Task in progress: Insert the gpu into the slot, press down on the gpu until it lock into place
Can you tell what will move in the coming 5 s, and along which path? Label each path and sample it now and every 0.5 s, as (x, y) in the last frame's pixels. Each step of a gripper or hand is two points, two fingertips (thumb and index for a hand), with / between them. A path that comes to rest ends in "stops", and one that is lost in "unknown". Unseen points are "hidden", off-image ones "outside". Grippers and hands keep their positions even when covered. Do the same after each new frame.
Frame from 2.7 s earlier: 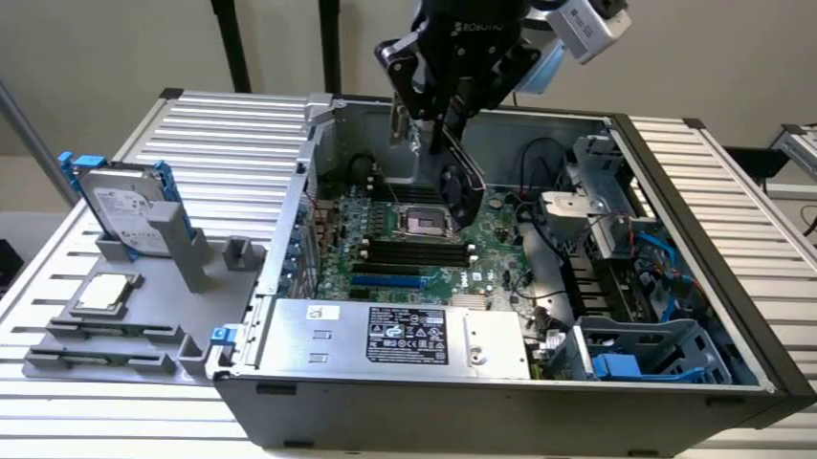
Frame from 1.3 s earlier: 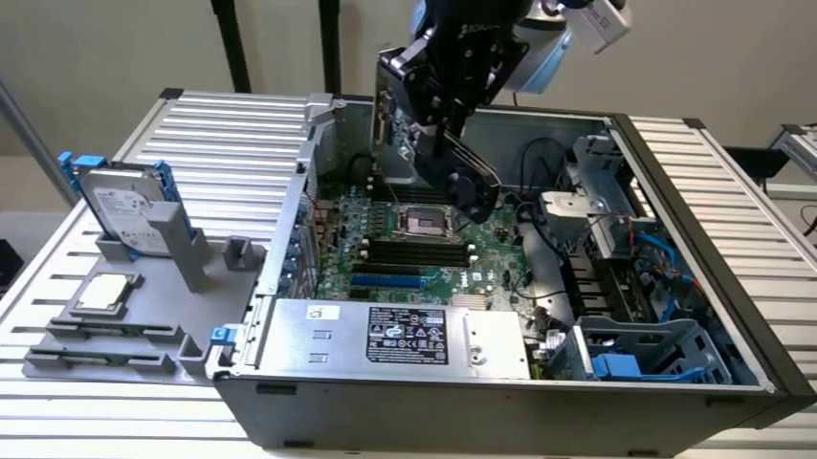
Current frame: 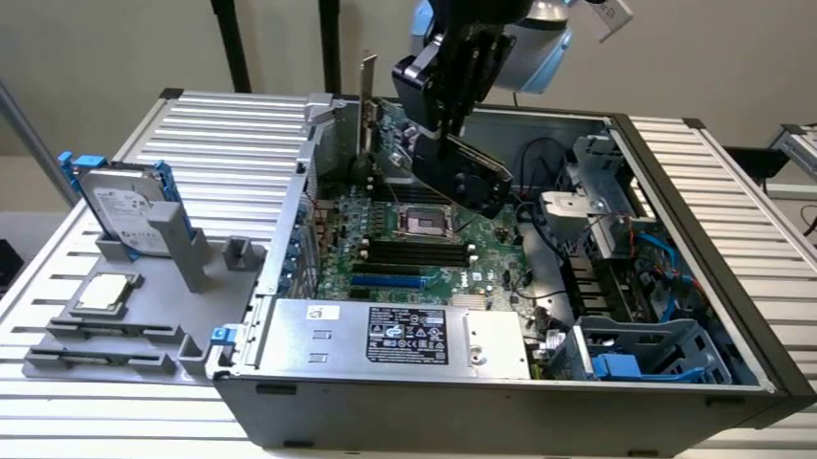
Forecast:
graphics card: (437, 156) (435, 156) (434, 156) (433, 156) (432, 156) (431, 156) (430, 156) (427, 159) (425, 162) (423, 165) (421, 170)
gripper: (441, 147)/(431, 154) (441, 147)/(432, 155) (440, 148)/(432, 156) (439, 148)/(433, 158) (439, 149)/(435, 159) (439, 149)/(436, 160) (438, 147)/(437, 158) (437, 142)/(437, 154) (432, 146)/(432, 158) (428, 154)/(427, 165) (425, 161)/(425, 173)

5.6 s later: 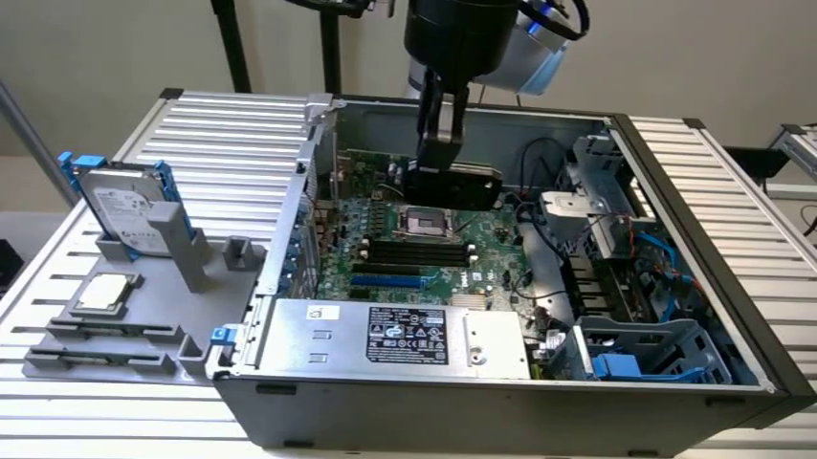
graphics card: (419, 177) (418, 184) (417, 192) (416, 199) (416, 205) (415, 212) (414, 218) (413, 223) (412, 226) stops
gripper: (424, 170)/(424, 182) (424, 177)/(423, 189) (423, 184)/(423, 196) (423, 191)/(423, 202) (423, 197)/(423, 209) (422, 204)/(422, 215) (421, 210)/(421, 221) (420, 217)/(420, 228) stops

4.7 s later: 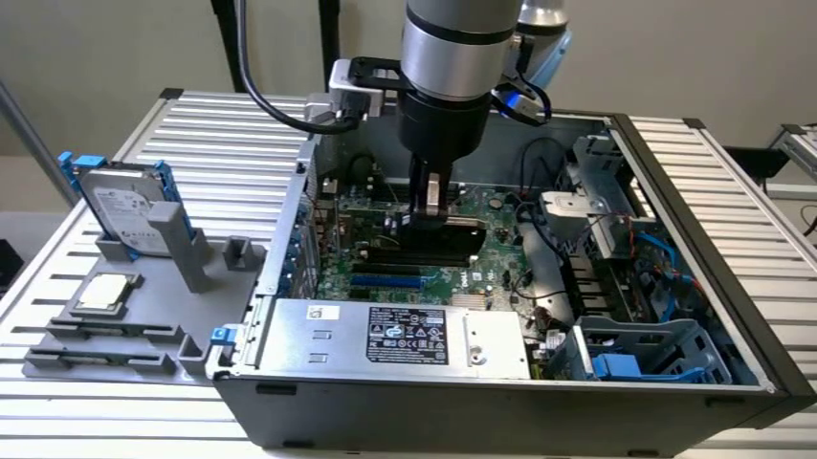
graphics card: (410, 229) (409, 230) (407, 231) (398, 233) (392, 236) (390, 240) (388, 245) (386, 249) (385, 252) stops
human hand: outside outside (107, 108)/(102, 121) (153, 52)/(147, 63) (176, 55)/(169, 65) (179, 23)/(172, 33) outside outside outside outside outside
gripper: (417, 222)/(417, 233) (417, 221)/(417, 233) (415, 222)/(415, 233) (404, 225)/(404, 236) (401, 229)/(401, 241) (399, 235)/(398, 246) (397, 239)/(397, 251) (396, 243)/(395, 254) stops

